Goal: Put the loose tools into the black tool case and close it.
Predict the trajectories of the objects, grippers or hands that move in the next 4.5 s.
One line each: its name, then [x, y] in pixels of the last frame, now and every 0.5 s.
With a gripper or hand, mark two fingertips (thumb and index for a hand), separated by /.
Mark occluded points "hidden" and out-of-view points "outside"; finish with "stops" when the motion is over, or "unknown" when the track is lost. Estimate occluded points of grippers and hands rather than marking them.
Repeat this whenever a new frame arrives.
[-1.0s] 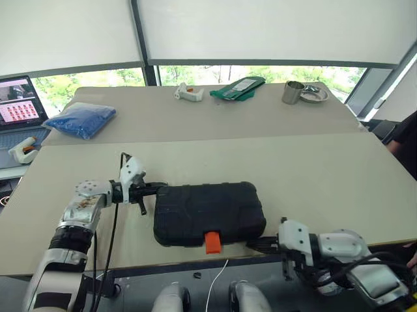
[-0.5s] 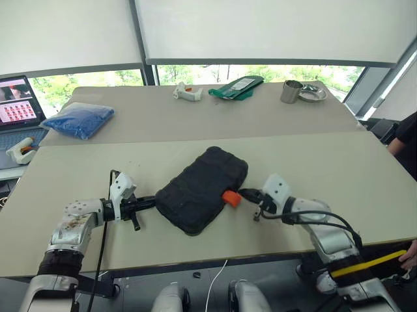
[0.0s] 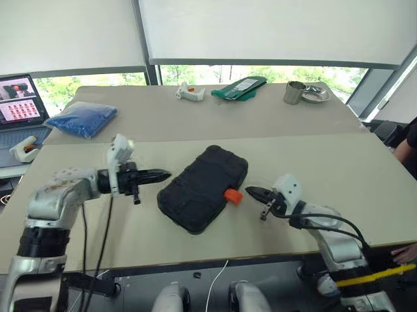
left gripper: [171, 173]/[171, 175] [198, 179]/[198, 181] [213, 185]/[213, 187] [212, 185]/[212, 187] [214, 185]/[214, 187] [210, 184]/[210, 186] [212, 185]/[212, 187] [211, 185]/[211, 187] [192, 180]/[196, 188] [136, 185]/[150, 204]
right gripper: [246, 188]/[245, 190] [237, 192]/[236, 194] [231, 202]/[230, 204] [226, 204]/[226, 206] [225, 205]/[224, 207] [225, 199]/[225, 201] [225, 194]/[225, 197] [224, 200]/[223, 202] [237, 200]/[234, 207] [276, 195]/[268, 216]
human hand: [392, 253]/[394, 261] [387, 252]/[390, 259] [383, 250]/[386, 258] [385, 251]/[388, 259] [388, 253]/[392, 262] [387, 252]/[391, 259] [399, 261]/[402, 268] [400, 246]/[403, 260] [396, 242]/[396, 255] [392, 247]/[393, 256]

